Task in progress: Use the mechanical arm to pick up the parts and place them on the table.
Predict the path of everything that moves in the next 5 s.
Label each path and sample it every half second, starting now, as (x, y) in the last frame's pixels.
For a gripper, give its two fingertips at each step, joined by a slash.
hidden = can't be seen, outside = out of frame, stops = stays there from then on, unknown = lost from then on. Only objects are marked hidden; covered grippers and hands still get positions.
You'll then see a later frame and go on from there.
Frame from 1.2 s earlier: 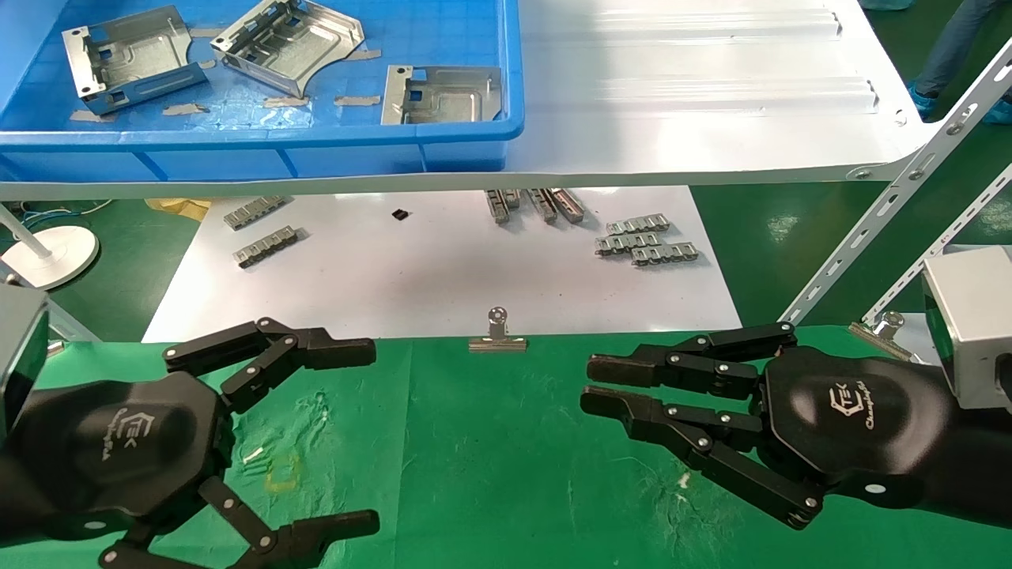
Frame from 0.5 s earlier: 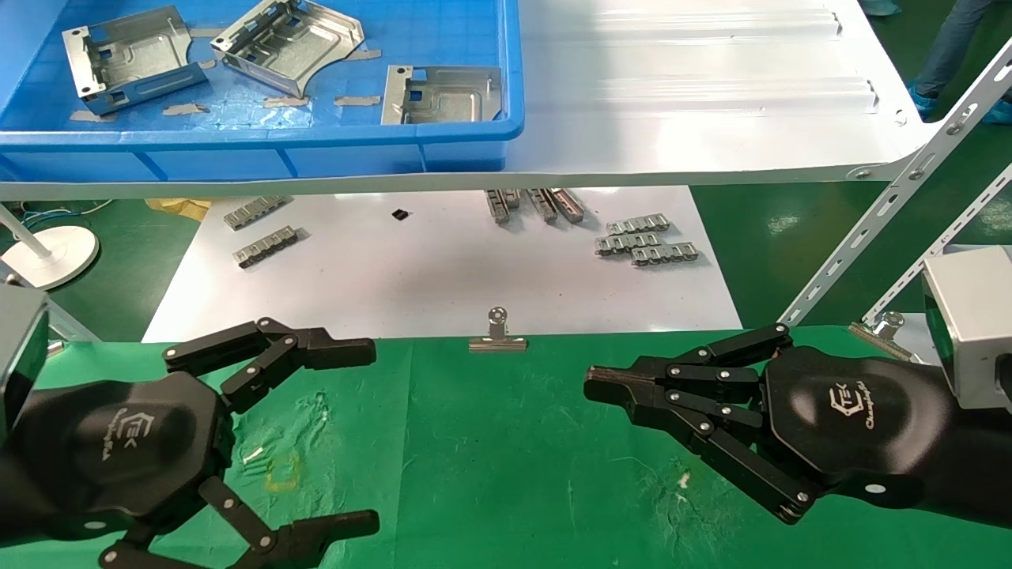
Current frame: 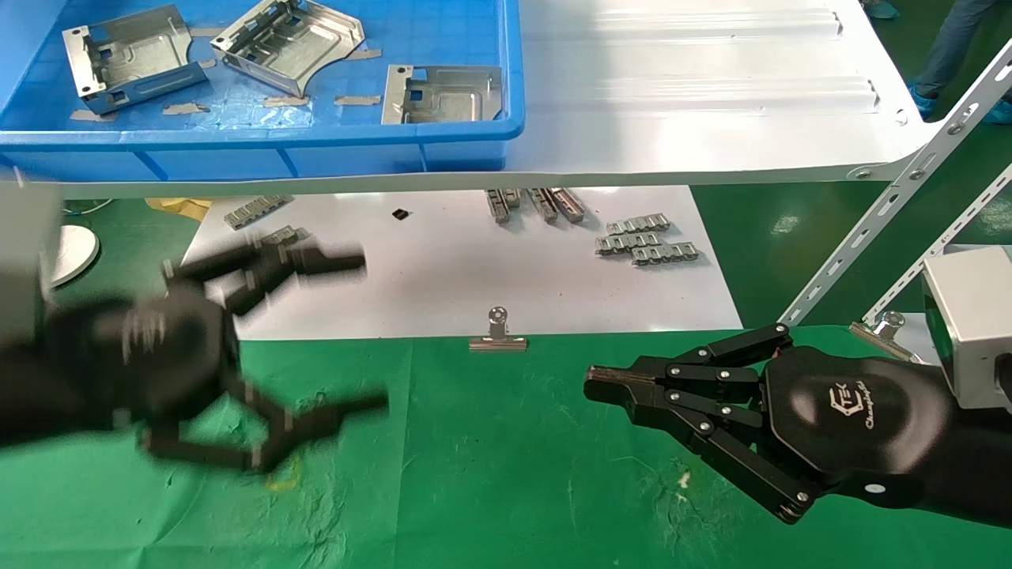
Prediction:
silver sheet-metal bracket: (288, 43) (288, 43) (288, 43) (289, 43) (295, 43) (314, 37) (359, 70) (335, 338) (300, 468) (287, 474) (286, 468)
left gripper: (365, 259)/(387, 403) (300, 28)/(338, 104) (286, 5)/(313, 45) (280, 13)/(303, 43) (280, 16)/(291, 39) (299, 9)/(291, 25) (332, 43)/(331, 56) (346, 261)/(343, 291) (315, 406)/(312, 433) (302, 408)/(298, 437) (299, 377)/(299, 423)
right gripper: (587, 376)/(584, 387) (587, 372)/(583, 391) (592, 356)/(581, 413) (606, 336)/(588, 443) (618, 325)/(598, 464) stops

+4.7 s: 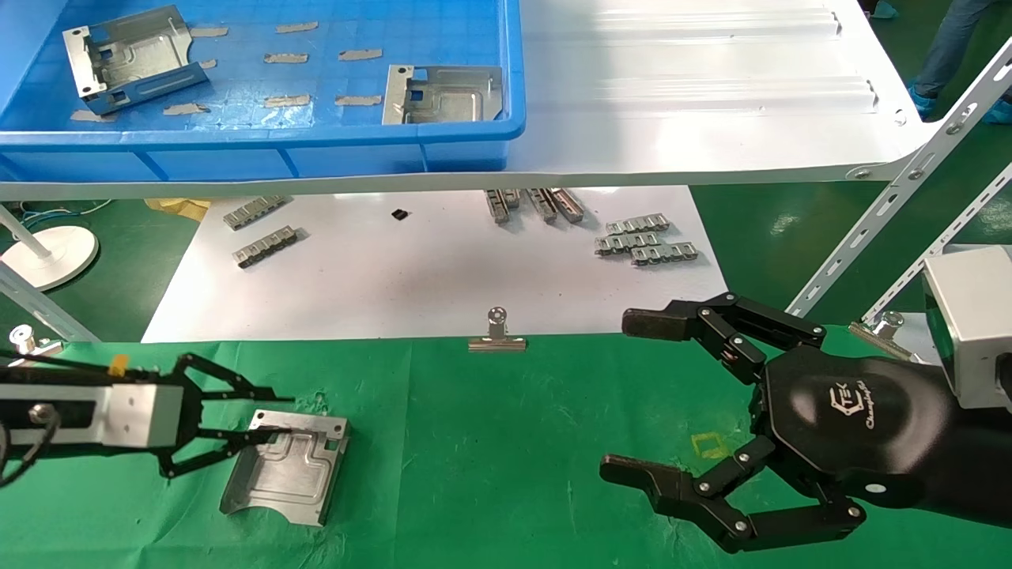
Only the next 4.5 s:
left gripper: (296, 398)/(291, 430) (301, 363)/(305, 418) (305, 328)/(319, 406) (317, 303)/(336, 400) (337, 301)/(355, 410) (355, 315)/(369, 444) (377, 355)/(379, 530) (377, 357)/(380, 533) (375, 354)/(379, 526) (375, 352)/(378, 523)

